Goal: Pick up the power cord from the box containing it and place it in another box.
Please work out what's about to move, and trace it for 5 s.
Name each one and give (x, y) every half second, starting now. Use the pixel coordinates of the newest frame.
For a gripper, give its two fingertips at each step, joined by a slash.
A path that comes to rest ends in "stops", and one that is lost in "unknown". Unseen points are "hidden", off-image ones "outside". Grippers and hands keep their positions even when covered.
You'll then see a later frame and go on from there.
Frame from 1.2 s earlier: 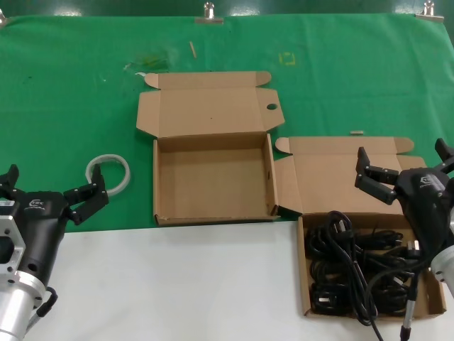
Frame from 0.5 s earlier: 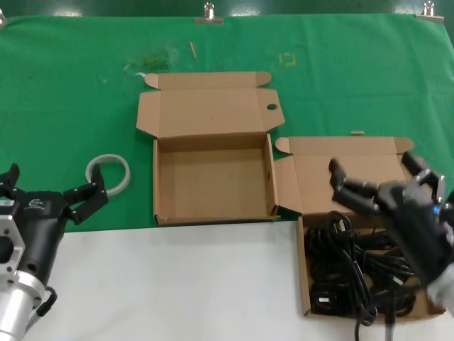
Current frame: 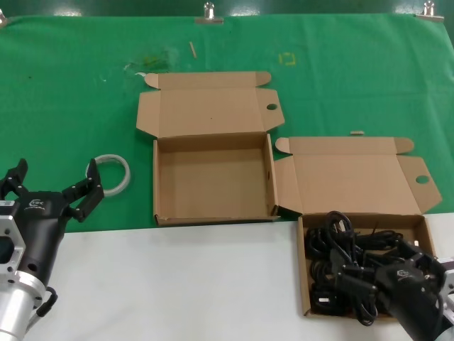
bundled black power cord: (351, 266) (351, 266) (351, 266) (352, 266) (358, 258) (341, 236) (286, 213) (231, 189) (207, 181) stops
robot's left gripper: (25, 156)/(98, 160) (43, 151)/(85, 153) (56, 149)/(75, 150) (63, 148)/(68, 149) (63, 148)/(68, 149) (63, 148)/(68, 149) (63, 148)/(68, 149) (63, 148)/(68, 149) (63, 148)/(68, 149) (62, 148)/(69, 149) (56, 149)/(75, 150)
robot's right gripper: (332, 253)/(396, 242) (321, 265)/(382, 250) (323, 265)/(376, 251) (333, 261)/(368, 252) (345, 257)/(359, 254) (341, 204)/(351, 201) (244, 157)/(252, 152) (226, 161)/(235, 154) (246, 125)/(268, 112) (271, 105)/(320, 82) (282, 113)/(343, 89)

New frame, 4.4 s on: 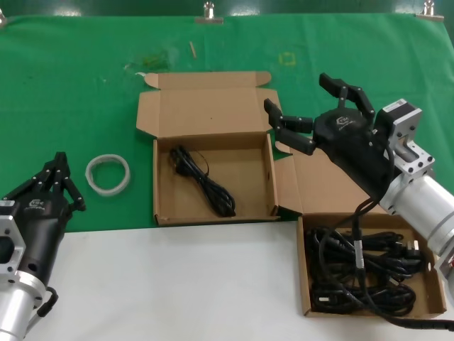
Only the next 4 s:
robot's left gripper: (63, 148)/(68, 149) (56, 149)/(75, 150) (44, 151)/(84, 152) (28, 155)/(97, 158) (22, 158)/(100, 161) stops
robot's right gripper: (271, 102)/(314, 81) (279, 112)/(339, 87) (295, 120)/(362, 97) (315, 128)/(385, 110) (339, 139)/(411, 126) (359, 151)/(433, 142) stops

